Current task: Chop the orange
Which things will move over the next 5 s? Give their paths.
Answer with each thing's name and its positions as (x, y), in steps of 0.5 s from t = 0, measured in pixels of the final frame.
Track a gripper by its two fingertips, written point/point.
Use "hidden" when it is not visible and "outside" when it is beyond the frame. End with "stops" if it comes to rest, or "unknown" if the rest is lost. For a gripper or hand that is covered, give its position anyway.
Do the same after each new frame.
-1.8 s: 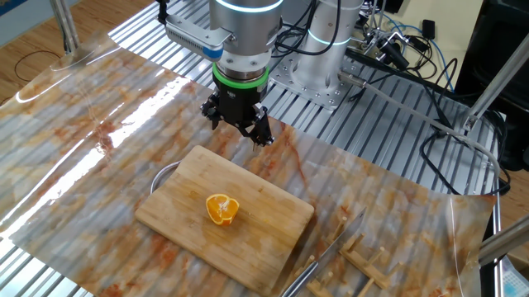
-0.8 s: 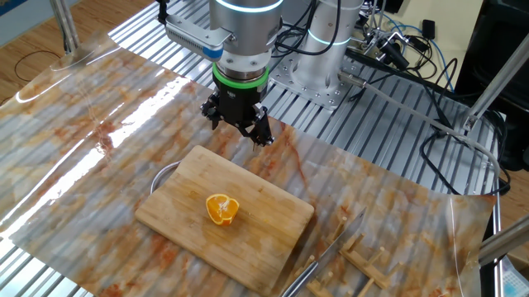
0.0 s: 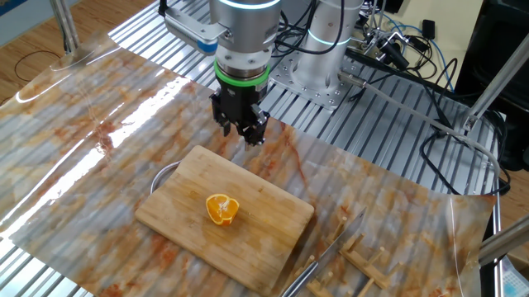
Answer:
gripper: (252, 146)/(226, 129) (247, 143)/(239, 138) (253, 148)/(253, 148) (264, 154)/(264, 154) (278, 164)/(278, 164) (287, 178)/(287, 178) (287, 180)/(287, 180) (287, 180)/(287, 180) (287, 179)/(287, 179) (287, 180)/(287, 180) (306, 196)/(306, 196)

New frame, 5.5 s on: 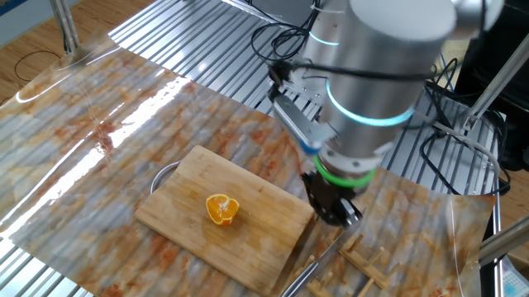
gripper: (327, 223)/(327, 223) (335, 236)/(329, 228) (336, 247)/(330, 239) (335, 255)/(329, 246) (333, 258)/(327, 251) (331, 261)/(325, 253) (331, 262)/(324, 254) (331, 263)/(324, 255) (330, 262)/(325, 255) (327, 259)/(327, 258) (335, 259)/(335, 259)

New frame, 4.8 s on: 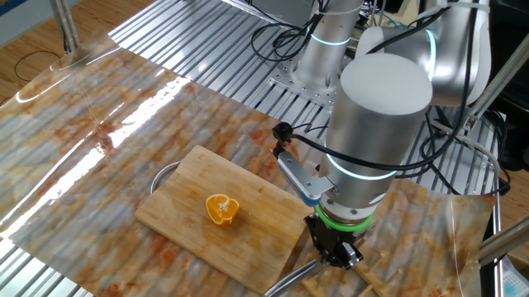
steel knife: (323, 261) (332, 259) (338, 249) (331, 237) (308, 218) (269, 210) (237, 206) (219, 202) (208, 207) (199, 210) (200, 212)
gripper: (330, 260)/(330, 259) (339, 258)/(339, 257) (345, 246)/(345, 245) (340, 228)/(340, 227) (312, 208)/(311, 207) (270, 202)/(270, 202) (235, 197)/(234, 197) (221, 196)/(221, 196) (211, 202)/(210, 201) (205, 206)/(204, 206) (205, 210)/(205, 210)

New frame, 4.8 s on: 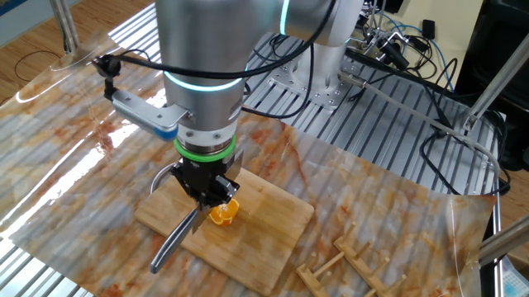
steel knife: (200, 210) (200, 215) (206, 215) (208, 212) (209, 207) (210, 203) (212, 202) (214, 204) stops
gripper: (205, 206)/(205, 206) (206, 212)/(205, 212) (212, 212)/(212, 212) (213, 205)/(213, 205) (216, 200)/(216, 199) (215, 198)/(215, 198) (218, 199)/(217, 199) (219, 201)/(219, 201) stops

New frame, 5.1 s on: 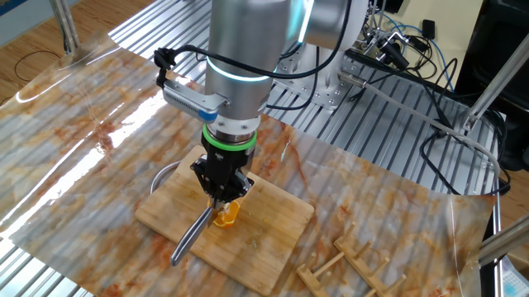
steel knife: (213, 208) (213, 209) (214, 213) (216, 212) (218, 210) (220, 207) (225, 204) (228, 201) stops
gripper: (219, 204)/(219, 204) (220, 204)/(219, 204) (220, 203)/(220, 203) (220, 213)/(220, 213) (222, 207)/(222, 207) (224, 203)/(224, 203) (231, 200)/(231, 200) (233, 200)/(233, 200) (234, 200)/(233, 200) (237, 204)/(236, 204) (238, 204)/(237, 204)

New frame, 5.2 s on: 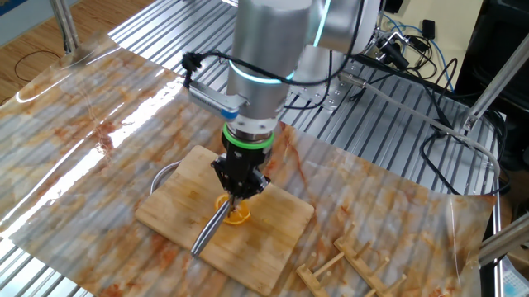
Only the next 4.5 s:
steel knife: (231, 201) (234, 205) (235, 205) (235, 202) (236, 199) (233, 203) (231, 206) (230, 210) stops
gripper: (237, 201)/(237, 201) (240, 207)/(240, 206) (241, 202)/(241, 202) (241, 203)/(241, 203) (239, 205)/(238, 205) (235, 208)/(235, 208) (235, 211)/(235, 211) (235, 209)/(235, 209) (235, 218)/(234, 218) (236, 217)/(236, 217)

